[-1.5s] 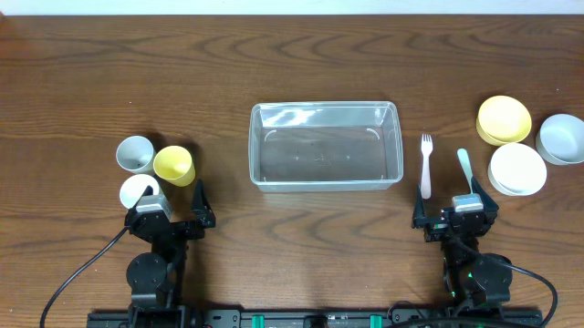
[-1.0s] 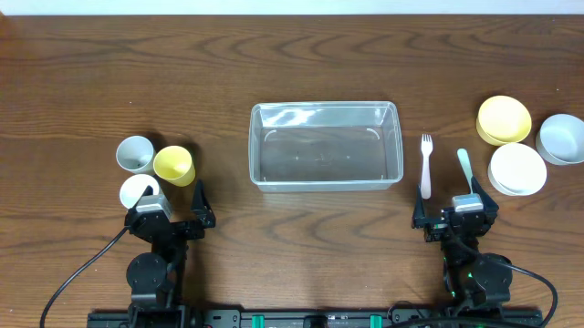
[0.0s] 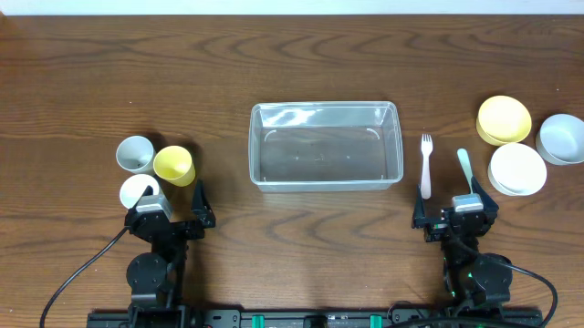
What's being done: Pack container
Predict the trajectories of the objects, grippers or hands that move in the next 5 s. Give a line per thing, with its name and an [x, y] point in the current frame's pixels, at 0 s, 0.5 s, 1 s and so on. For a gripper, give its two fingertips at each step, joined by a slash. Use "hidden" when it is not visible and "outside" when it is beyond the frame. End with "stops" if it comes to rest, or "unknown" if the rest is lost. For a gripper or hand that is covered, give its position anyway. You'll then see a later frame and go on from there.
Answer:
yellow cup: [174, 166] [174, 166] [174, 166] [174, 166] [174, 166] [174, 166] [174, 166] [175, 167] [176, 170] hidden [275, 124]
robot's left gripper: [153, 189]/[198, 182] [153, 189]/[198, 182] [154, 194]/[198, 186] [132, 193]/[184, 180] [144, 164]/[194, 150] [169, 168]/[212, 158] [177, 166]/[208, 158] [188, 164]/[196, 162] [192, 164]/[192, 163] [222, 122]/[223, 122] [281, 121]/[282, 122]
robot's right gripper: [418, 186]/[470, 180] [418, 186]/[470, 180] [416, 187]/[466, 182] [421, 184]/[474, 177] [411, 173]/[461, 170] [405, 175]/[452, 173] [406, 176]/[450, 174] stops

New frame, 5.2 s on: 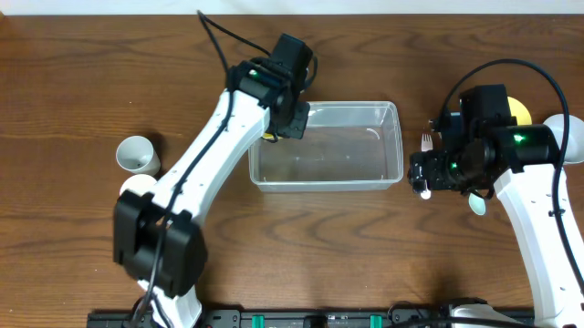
grey cup: [138, 155] [138, 155] [138, 155] [138, 155] [138, 155] [138, 155] [138, 156] [142, 147] [149, 133] [205, 141] [258, 159]
robot's left gripper: [285, 125]/[286, 126] [287, 133]/[288, 134] [271, 127]/[293, 134] [168, 109]/[209, 106] [117, 153]/[149, 138] [137, 161]/[166, 148] [151, 161]/[159, 157] [155, 157]/[155, 157] [171, 127]/[172, 127] [266, 149]/[267, 149] [280, 167]/[281, 168]

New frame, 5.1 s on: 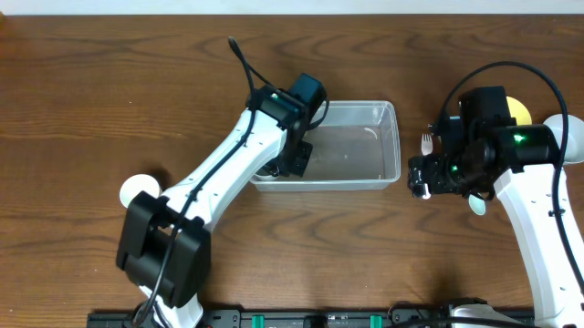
grey cup: [268, 163] [261, 167] [256, 169] stops
white cup: [142, 194] [142, 194] [142, 194] hidden [142, 194] [142, 194] [142, 197] [143, 199] [141, 202] [144, 188] [151, 160]
clear plastic container: [324, 146] [317, 149] [311, 152] stops
robot's left gripper: [281, 169]/[282, 169] [276, 177]/[276, 177] [259, 173]/[284, 181] [184, 130]/[223, 127] [132, 185]/[163, 166] [148, 203]/[176, 185] [148, 208]/[176, 191] [149, 212]/[172, 197] [148, 205]/[157, 199] [152, 200]/[152, 199] [186, 137]/[187, 137]

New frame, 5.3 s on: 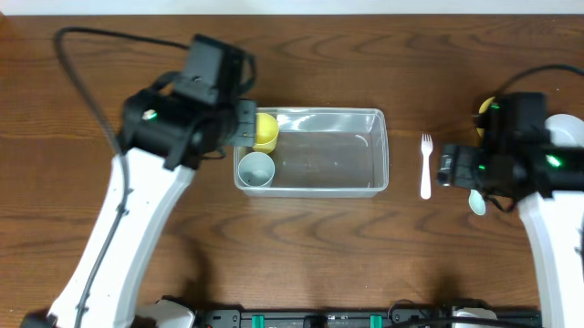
robot's left gripper: [236, 119]/[237, 119] [288, 127]/[288, 128] [298, 134]/[299, 134] [303, 139]/[304, 139] [298, 143]/[310, 151] [283, 121]/[319, 143] [172, 105]/[225, 100] [158, 170]/[205, 157] [146, 184]/[197, 170] stops
robot's right gripper: [441, 167]/[493, 177] [474, 168]/[530, 187] [470, 168]/[525, 187] [468, 168]/[522, 187] [468, 169]/[522, 187] [467, 174]/[522, 193] [466, 173]/[519, 189] [487, 111]/[540, 123] [487, 112]/[530, 119] [472, 122]/[510, 127] [469, 123]/[486, 124]

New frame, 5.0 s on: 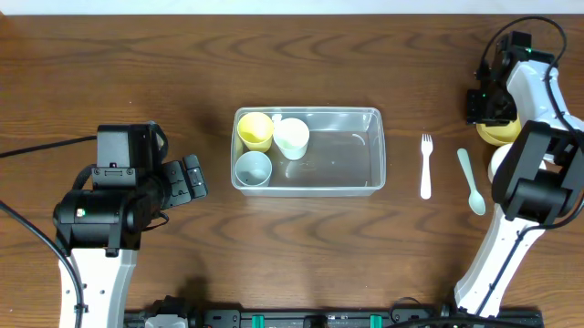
yellow bowl: [503, 121] [499, 118] [501, 109] [427, 117] [364, 127] [348, 141] [341, 147] stops
robot's right gripper: [469, 123]/[485, 124] [472, 121]/[472, 121] [475, 102]/[475, 102] [368, 99]/[368, 99] [336, 139]/[336, 139] [330, 146]/[332, 144] [324, 149]/[336, 141] [425, 89]/[455, 93] [507, 137]/[533, 154] [487, 159]/[511, 174] [483, 168]/[502, 178]

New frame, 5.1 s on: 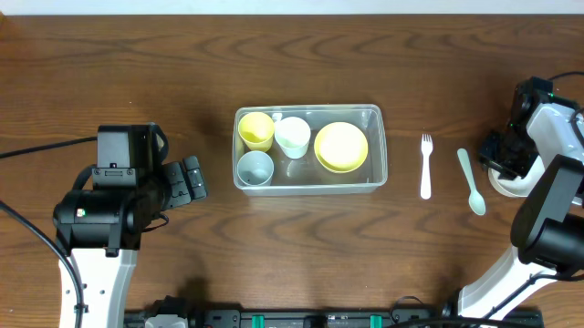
white bowl: [516, 171] [516, 178] [487, 145] [369, 109] [346, 132] [341, 146] stops
grey bowl: hidden hidden hidden [562, 139] [562, 139] [562, 139] [562, 139] [562, 139] [562, 139] [553, 126] [541, 110]
robot's right gripper: [486, 170]/[498, 176] [492, 173]/[492, 173] [474, 110]/[474, 110] [343, 128]/[343, 128] [331, 146]/[331, 145] [328, 147]/[340, 136] [459, 69]/[496, 73] [564, 111]/outside [530, 133]/[556, 149] [539, 140]/[542, 142] [530, 124]/[530, 124]

